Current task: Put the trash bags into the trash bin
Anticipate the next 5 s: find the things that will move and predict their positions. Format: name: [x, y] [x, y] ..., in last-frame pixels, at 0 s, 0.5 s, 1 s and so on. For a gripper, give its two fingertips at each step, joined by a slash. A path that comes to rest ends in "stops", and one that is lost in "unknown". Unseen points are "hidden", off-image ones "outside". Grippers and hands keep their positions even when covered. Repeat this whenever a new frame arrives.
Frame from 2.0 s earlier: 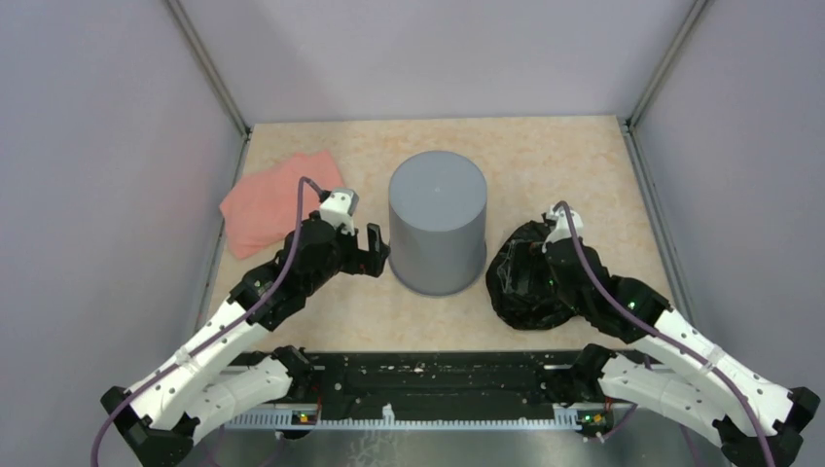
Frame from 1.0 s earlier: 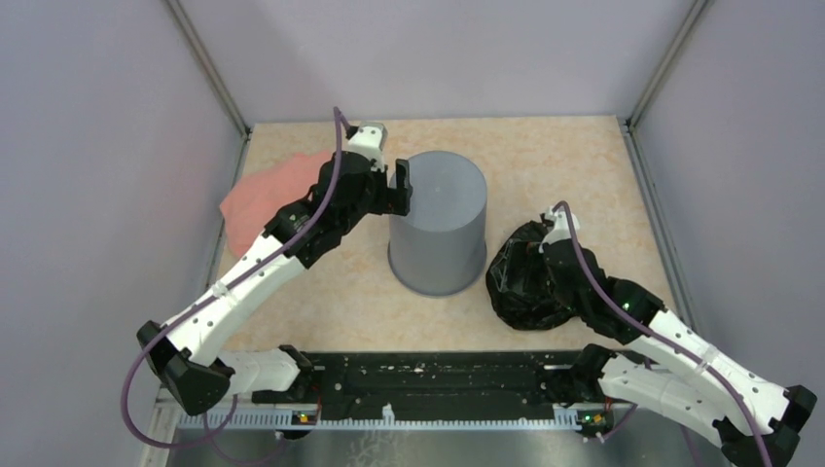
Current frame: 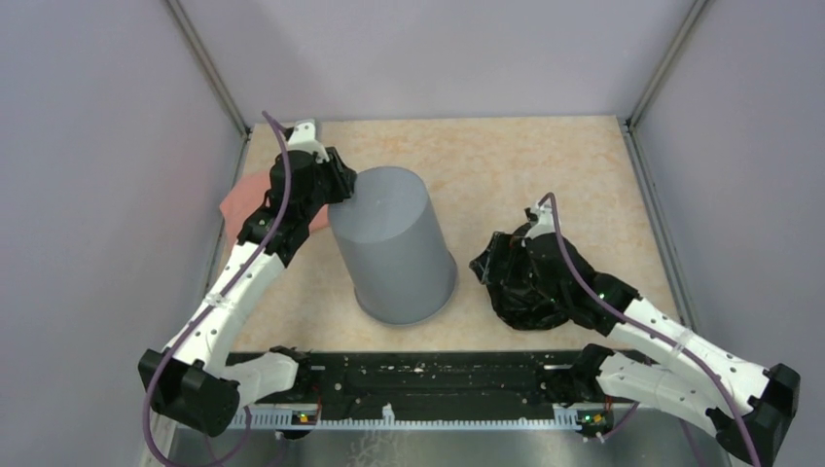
grey trash bin: [392, 245] [402, 230] [402, 222] [393, 213] [412, 202] [424, 193] [431, 183] [478, 180] [487, 163] [463, 148] [454, 149]
robot's left gripper: [342, 175]/[355, 173] [337, 174]/[349, 171] [330, 174]/[342, 170] [318, 176]/[331, 170] [315, 184]/[341, 175] [313, 195]/[347, 186] [319, 193]/[352, 181] [349, 204]/[375, 188] [360, 206]/[386, 192] [368, 230]/[397, 224] [361, 238]/[392, 234]
robot's right gripper: [473, 262]/[506, 263] [444, 294]/[466, 303] [438, 265]/[452, 274] [431, 266]/[432, 267] [448, 252]/[449, 252] [469, 234]/[471, 234] [472, 217]/[473, 217] [478, 182]/[479, 182] [468, 146]/[470, 146] [432, 137]/[433, 137] [415, 143]/[427, 141]

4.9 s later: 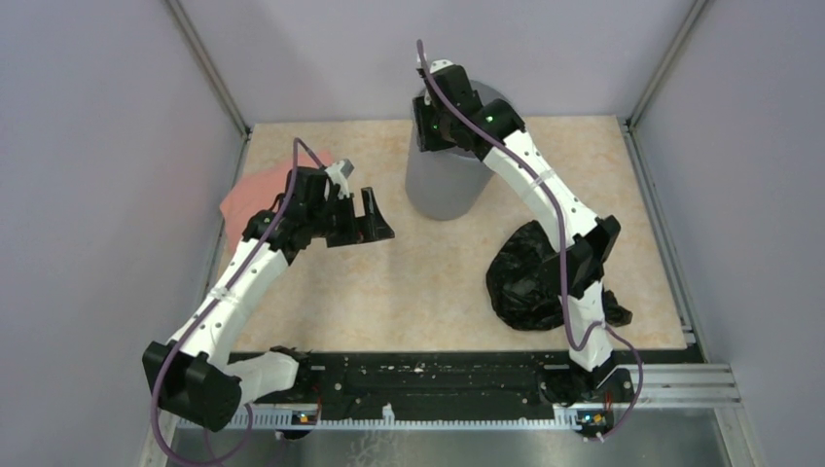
black trash bag: [545, 280] [545, 280] [545, 280] [545, 280] [545, 280] [545, 280] [497, 275] [459, 271] [454, 269] [459, 258] [495, 175]
robot's left gripper: [362, 237]/[393, 233] [359, 242]/[391, 239] [367, 243]/[397, 242] [410, 260]/[439, 266] [455, 279]/[481, 283] [483, 287]/[497, 289] [446, 279]/[446, 279] [404, 268]/[404, 268] [401, 271]/[401, 271] [406, 260]/[406, 260] [426, 138]/[426, 138]
robot's right gripper: [418, 142]/[428, 140] [400, 148]/[426, 142] [417, 142]/[455, 138] [498, 223]/[536, 227] [513, 285]/[538, 293] [519, 285]/[541, 295] [514, 279]/[538, 288] [504, 265]/[526, 273] [496, 274]/[511, 280] [501, 264]/[501, 264] [569, 122]/[569, 122]

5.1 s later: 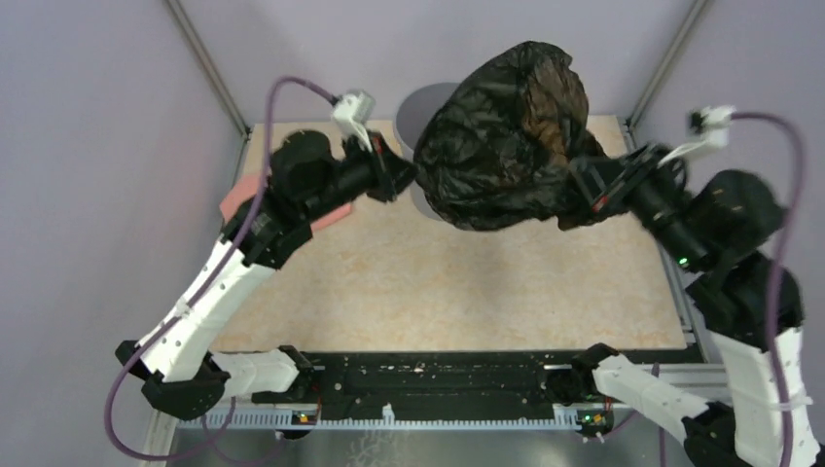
black trash bag: [508, 144] [473, 285] [490, 214] [523, 245] [516, 281] [502, 304] [480, 313] [470, 305] [460, 296] [461, 281] [467, 279]
robot's left gripper: [426, 170]/[426, 170] [419, 247]/[419, 247] [416, 234]/[422, 235] [412, 244]/[433, 246] [428, 274]/[453, 272] [448, 298]/[453, 298] [438, 268]/[438, 268] [422, 257]/[422, 257] [415, 254]/[415, 254] [401, 255]/[424, 253] [383, 282]/[404, 281]
robot's right gripper: [566, 161]/[566, 161] [540, 234]/[540, 234] [535, 187]/[535, 187] [501, 271]/[501, 271] [449, 321]/[449, 321] [439, 308]/[439, 308] [428, 282]/[458, 272] [470, 302]/[500, 292] [483, 314]/[495, 310] [501, 257]/[501, 257] [500, 256]/[500, 256]

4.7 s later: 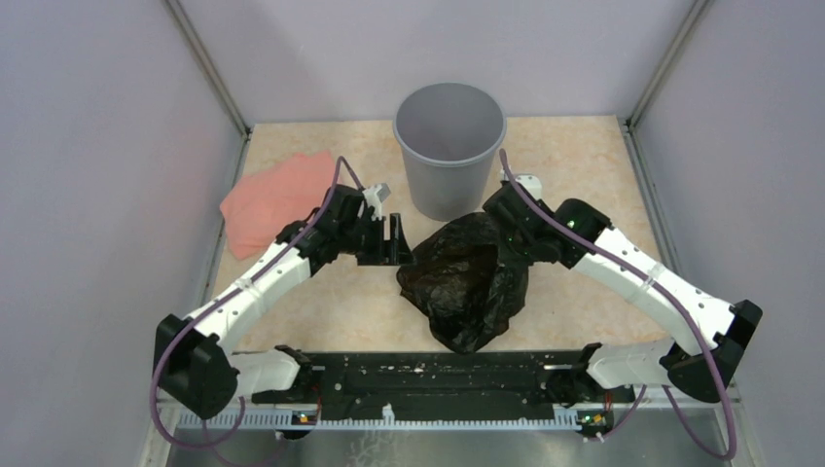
black trash bag: [465, 279] [469, 280] [470, 281] [470, 281] [506, 176] [509, 151] [456, 263] [456, 246] [442, 280] [450, 285] [453, 270]
robot's left gripper: [392, 261]/[416, 260] [388, 287]/[405, 285] [398, 281]/[414, 280] [400, 281]/[414, 281] [453, 170]/[453, 170] [429, 245]/[429, 245] [403, 235]/[403, 235] [403, 199]/[403, 199] [403, 256]/[403, 256] [398, 233]/[398, 233] [407, 206]/[407, 206]
robot's right gripper: [505, 256]/[505, 256] [497, 258]/[497, 258] [496, 260]/[496, 260] [499, 263]/[499, 263] [519, 150]/[519, 150] [504, 276]/[504, 276] [521, 234]/[521, 234] [535, 208]/[535, 208] [520, 253]/[520, 253] [513, 261]/[513, 261] [529, 208]/[529, 208]

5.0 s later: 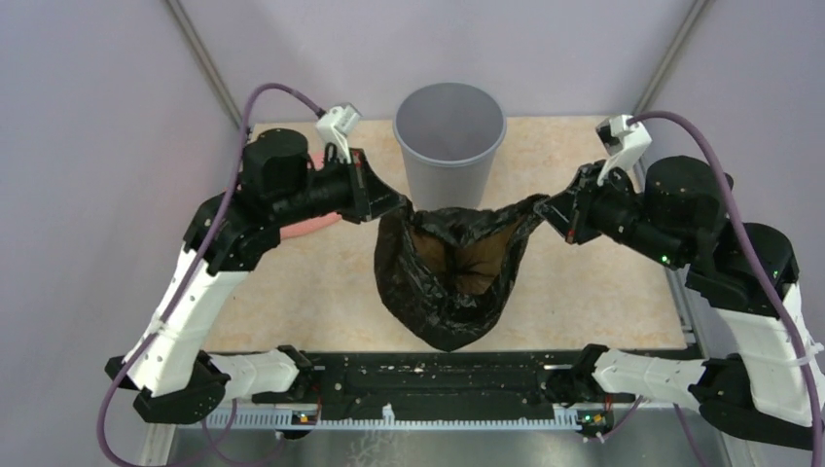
grey trash bin: [449, 150] [449, 150] [449, 150] [449, 150] [449, 150] [450, 164] [452, 184] [454, 203] [462, 234] stops
black trash bag: [452, 268] [477, 251] [501, 234] [531, 229] [576, 231] [581, 196] [575, 150] [568, 104] [514, 127] [497, 139] [481, 155]
robot's left gripper: [406, 198]/[406, 198] [414, 202]/[414, 202] [406, 164]/[406, 164] [414, 167]/[425, 165] [391, 130]/[416, 123] [390, 132]/[409, 129] [402, 138]/[403, 138] [408, 158]/[408, 158] [404, 180]/[416, 180] [386, 173]/[397, 171] [375, 158]/[388, 152]
robot's right gripper: [533, 204]/[533, 204] [572, 187]/[572, 187] [596, 186]/[596, 186] [615, 176]/[615, 176] [596, 151]/[596, 151] [606, 127]/[606, 127] [645, 49]/[645, 49] outside [503, 11]/[503, 11] [510, 19]/[510, 19] [499, 30]/[499, 30]

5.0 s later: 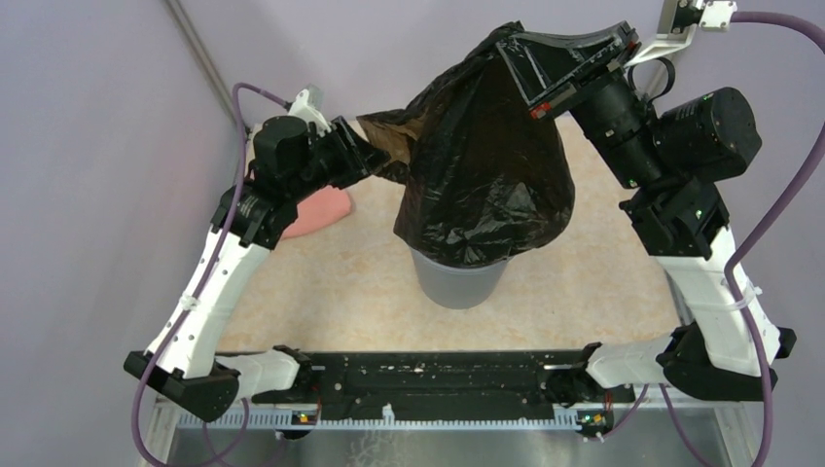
black trash bag: [480, 156] [470, 165] [460, 174] [461, 174] [461, 174] [446, 172] [447, 175] [452, 178] stops
robot's left gripper: [375, 159]/[388, 152] [389, 151]/[390, 151] [375, 119]/[375, 119] [379, 123]/[379, 123] [381, 127]/[381, 127] [383, 128]/[383, 128] [386, 132]/[386, 132] [390, 138]/[390, 138] [393, 134]/[393, 134] [392, 133]/[392, 133] [391, 141]/[391, 141]
robot's right gripper: [498, 32]/[498, 32] [488, 45]/[488, 45] [472, 82]/[474, 81] [481, 156]/[499, 150] [512, 219]/[546, 214] [485, 207]/[488, 207] [475, 216]/[497, 212] [490, 208]/[519, 200] [449, 248]/[473, 233] [474, 237]/[474, 237] [470, 236]/[501, 219]

